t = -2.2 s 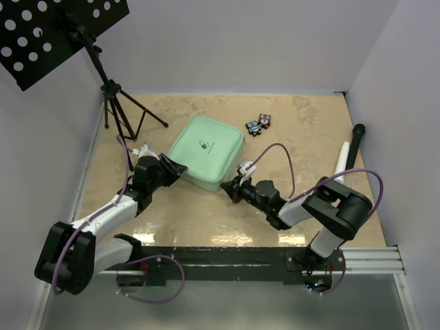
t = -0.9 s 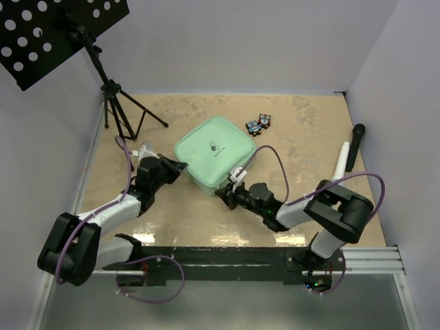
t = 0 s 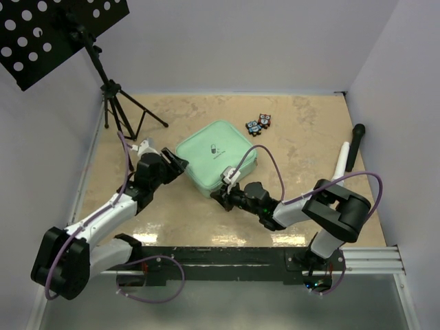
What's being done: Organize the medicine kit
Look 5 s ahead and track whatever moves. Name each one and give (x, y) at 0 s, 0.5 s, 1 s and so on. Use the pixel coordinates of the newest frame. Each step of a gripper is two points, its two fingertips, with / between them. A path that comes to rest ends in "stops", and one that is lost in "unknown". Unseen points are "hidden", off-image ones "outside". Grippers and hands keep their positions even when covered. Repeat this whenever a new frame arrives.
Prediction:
robot's left gripper: (176, 169)/(186, 162) (170, 158)/(181, 152) (171, 143)/(185, 140) (181, 149)/(187, 149) (183, 148)/(184, 147) (177, 152)/(178, 152) (173, 159)/(174, 159) (178, 165)/(179, 164) (182, 166)/(183, 165) (180, 167)/(189, 162) (181, 147)/(198, 143)
robot's right gripper: (210, 194)/(210, 194) (210, 194)/(210, 194) (210, 194)/(210, 194) (210, 194)/(210, 194) (210, 195)/(210, 195) (209, 197)/(209, 197) (204, 198)/(204, 198) (203, 194)/(203, 194) (200, 191)/(200, 191) (203, 190)/(203, 190) (210, 197)/(210, 197)

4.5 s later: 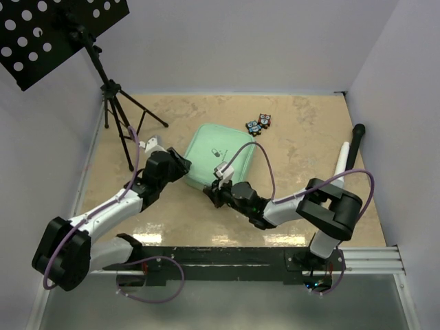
mint green medicine kit case: (219, 159) (218, 163) (217, 166) (220, 167) (214, 170) (208, 171) (206, 171) (203, 171) (211, 170) (217, 168) (221, 167)
robot's left gripper: (180, 167)/(189, 162) (181, 147)/(198, 143) (188, 148)/(201, 148) (195, 150)/(195, 150) (188, 156)/(188, 156) (177, 158)/(177, 158) (175, 159)/(175, 159) (173, 159)/(173, 159) (166, 159)/(178, 152) (175, 156)/(187, 151) (185, 150)/(192, 147)
robot's right gripper: (203, 190)/(203, 190) (210, 197)/(210, 197) (213, 199)/(213, 199) (212, 200)/(212, 200) (210, 202)/(210, 202) (200, 203)/(200, 203) (185, 205)/(185, 205) (177, 206)/(177, 206) (199, 207)/(199, 207) (221, 198)/(221, 198) (223, 200)/(223, 199)

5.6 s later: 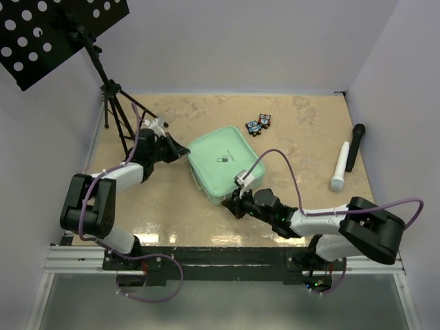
mint green medicine kit case: (225, 164) (214, 168) (206, 171) (206, 173) (210, 173) (210, 173) (210, 173) (210, 173) (211, 172) (215, 167) (218, 160)
robot's left gripper: (188, 151)/(188, 151) (175, 157)/(175, 157) (168, 158)/(168, 158) (168, 159)/(168, 159) (170, 161)/(170, 161) (170, 162)/(171, 162) (167, 163)/(171, 160) (155, 156)/(166, 149) (164, 155)/(174, 149) (171, 154)/(179, 150) (170, 149)/(183, 142)
robot's right gripper: (222, 201)/(222, 201) (210, 207)/(210, 207) (198, 209)/(198, 209) (199, 212)/(199, 212) (213, 212)/(213, 212) (213, 211)/(215, 210) (211, 214)/(217, 208) (209, 212)/(214, 207) (210, 209)/(210, 208) (223, 198)/(223, 198) (234, 190)/(234, 190)

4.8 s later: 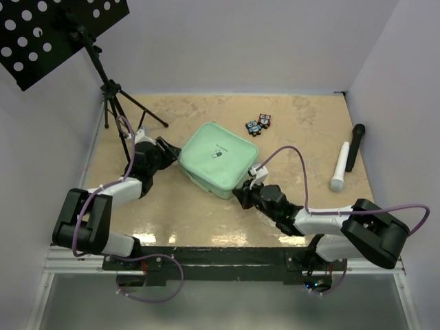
mint green medicine kit case: (218, 160) (218, 160) (218, 160) (219, 161) (211, 164) (203, 168) (201, 171) (199, 174) (199, 170) stops
robot's left gripper: (171, 155)/(180, 149) (173, 137)/(189, 131) (189, 143)/(197, 142) (192, 142)/(193, 142) (181, 147)/(181, 147) (172, 151)/(173, 151) (165, 153)/(168, 150) (148, 145)/(160, 136) (161, 182)/(174, 174) (163, 202)/(178, 188) (165, 206)/(179, 193)
robot's right gripper: (233, 190)/(234, 190) (233, 190)/(233, 190) (232, 192)/(232, 192) (231, 193)/(231, 193) (229, 194)/(229, 194) (220, 201)/(220, 201) (213, 204)/(214, 204) (216, 206)/(216, 206) (222, 198)/(222, 198) stops

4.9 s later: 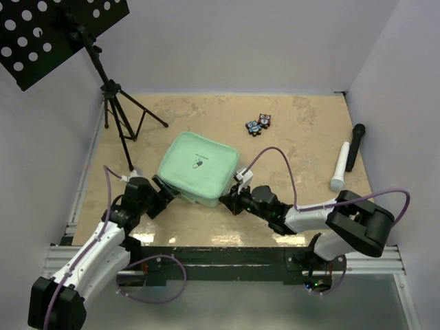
mint green medicine kit case: (198, 169) (198, 169) (198, 168) (198, 169) (201, 170) (203, 172) (206, 174) (207, 174) (211, 170) (210, 164) (209, 157)
robot's left gripper: (165, 206)/(178, 193) (167, 203)/(181, 190) (164, 206)/(177, 189) (176, 192)/(176, 192) (177, 189)/(177, 189) (178, 189)/(178, 189) (179, 189)/(179, 189) (176, 188)/(176, 188) (182, 185)/(182, 185) (196, 183)/(196, 183) (195, 180)/(195, 180)
robot's right gripper: (220, 197)/(220, 197) (220, 197)/(220, 197) (220, 197)/(220, 197) (220, 197)/(220, 197) (215, 205)/(215, 205) (212, 209)/(212, 209) (207, 215)/(207, 215) (196, 217)/(197, 217) (207, 209)/(207, 209) (228, 194)/(228, 194) (223, 188)/(223, 188)

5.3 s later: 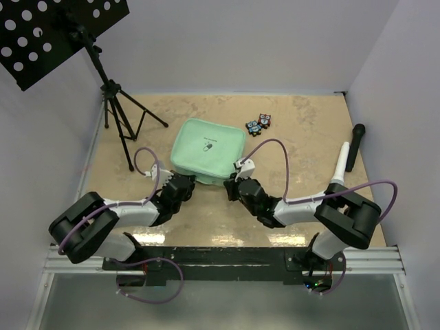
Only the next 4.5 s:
mint green medicine kit case: (208, 152) (227, 157) (228, 159) (228, 163) (228, 163) (228, 163) (227, 163) (227, 160) (234, 163) (238, 165)
robot's left gripper: (196, 178)/(196, 178) (209, 184)/(209, 184) (208, 186)/(208, 186) (192, 195)/(204, 183) (164, 165)/(179, 153) (174, 151)/(188, 140) (194, 143)/(203, 136) (195, 155)/(201, 151) (208, 178)/(214, 176) (187, 160)/(199, 156)
robot's right gripper: (223, 183)/(223, 183) (208, 187)/(208, 187) (201, 200)/(212, 191) (205, 193)/(221, 178) (230, 168)/(251, 169) (243, 160)/(263, 168) (239, 158)/(260, 161) (237, 149)/(259, 148) (235, 134)/(256, 131) (239, 131)/(262, 132)

